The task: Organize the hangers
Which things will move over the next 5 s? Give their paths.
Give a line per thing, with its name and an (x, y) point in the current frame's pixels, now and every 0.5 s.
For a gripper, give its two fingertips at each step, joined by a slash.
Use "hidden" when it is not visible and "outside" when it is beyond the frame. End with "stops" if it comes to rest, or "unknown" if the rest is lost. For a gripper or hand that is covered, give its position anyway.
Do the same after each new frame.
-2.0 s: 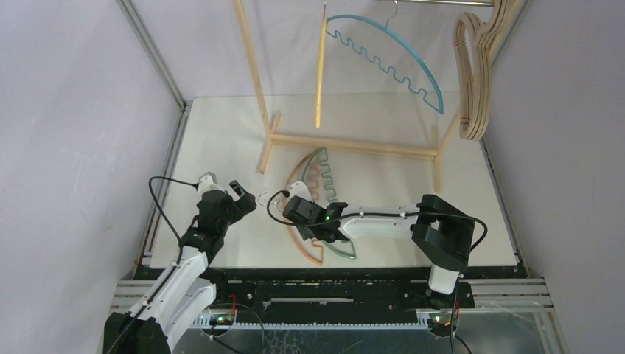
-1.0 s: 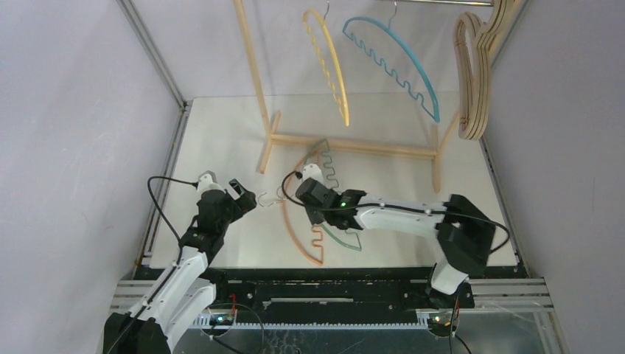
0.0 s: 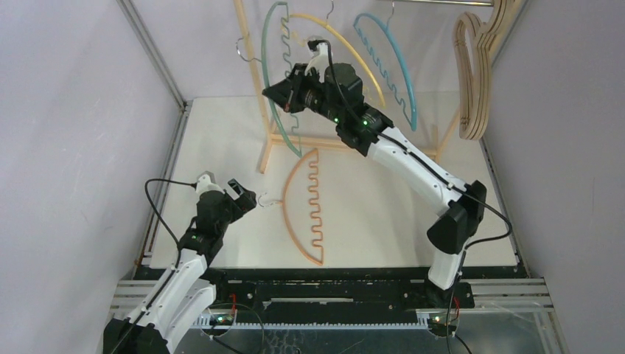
green plastic hanger: (280, 75) (289, 60) (299, 50) (310, 45) (309, 50) (302, 55) (296, 57) (305, 49) (307, 46) (298, 49) (306, 61)
yellow plastic hanger: (342, 56) (329, 57) (338, 47) (347, 42) (345, 45) (342, 50) (343, 53) (351, 47) stops
robot's right gripper: (267, 90)/(267, 90) (277, 67)/(277, 67) (288, 49)/(288, 49) (302, 41)/(302, 41) (300, 47)/(300, 47) (288, 60)/(288, 60) (284, 61)/(284, 61) (301, 47)/(301, 47) (301, 43)/(301, 43) (287, 48)/(287, 48) (287, 62)/(287, 62)

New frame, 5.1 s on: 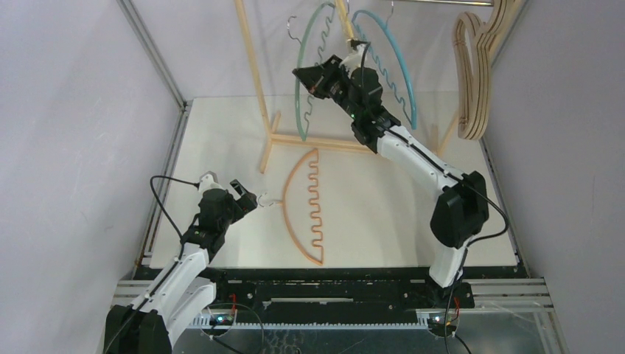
green plastic hanger: (312, 66) (353, 61) (358, 54) (347, 50) (351, 45) (361, 43) (370, 47) (365, 63) (376, 50) (371, 53) (369, 57)
yellow plastic hanger: (353, 47) (376, 53) (389, 55) (392, 54) (396, 50) (400, 48) (396, 48) (396, 63) (409, 56) (405, 60) (401, 64)
blue plastic hanger: (391, 64) (411, 62) (412, 60) (405, 54) (407, 50) (413, 48) (410, 49) (410, 66) (424, 55) (420, 58) (418, 63)
robot's right gripper: (297, 70)/(297, 70) (342, 59)/(342, 59) (333, 60)/(333, 60) (323, 49)/(323, 49) (334, 45)/(334, 45) (347, 43)/(347, 43) (357, 48)/(364, 53) (344, 78)/(369, 83) (373, 110)/(409, 114) (327, 163)/(359, 153) (299, 219)/(315, 207)

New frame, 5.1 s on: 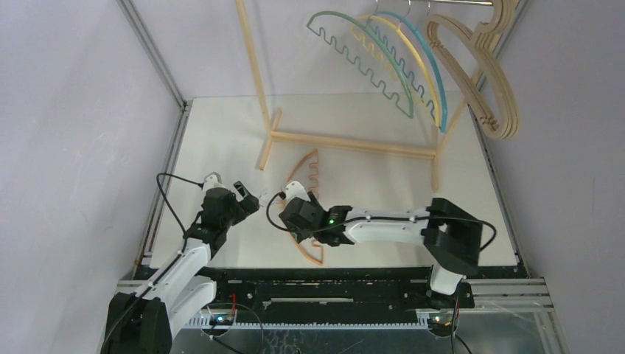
orange plastic hanger: (305, 205) (304, 204) (307, 193) (320, 148) (308, 85) (308, 47) (309, 51) (311, 54) (322, 41) (334, 37) (329, 48)
yellow plastic hanger: (400, 65) (402, 64) (400, 65) (403, 62) (393, 62) stops
robot's right gripper: (296, 228)/(312, 215) (286, 238)/(299, 228) (295, 230)/(295, 230) (314, 171)/(314, 171) (272, 104)/(272, 104) (287, 62)/(287, 62) (286, 61)/(286, 61) (288, 70)/(288, 70) (302, 55)/(302, 55) (319, 51)/(319, 51) (314, 68)/(329, 71)

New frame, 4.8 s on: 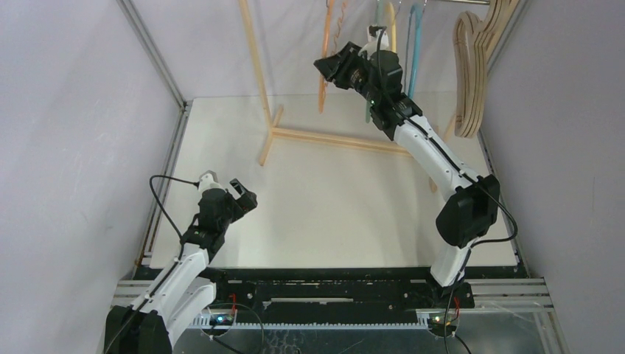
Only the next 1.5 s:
orange plastic hanger: (330, 41) (328, 61) (330, 59) (331, 57)
robot's left gripper: (232, 207)/(253, 194) (227, 207)/(249, 194) (232, 198)/(256, 189) (238, 191)/(264, 185)
robot's right gripper: (316, 62)/(324, 65) (303, 101)/(331, 95) (346, 171)/(373, 165) (369, 178)/(396, 177)

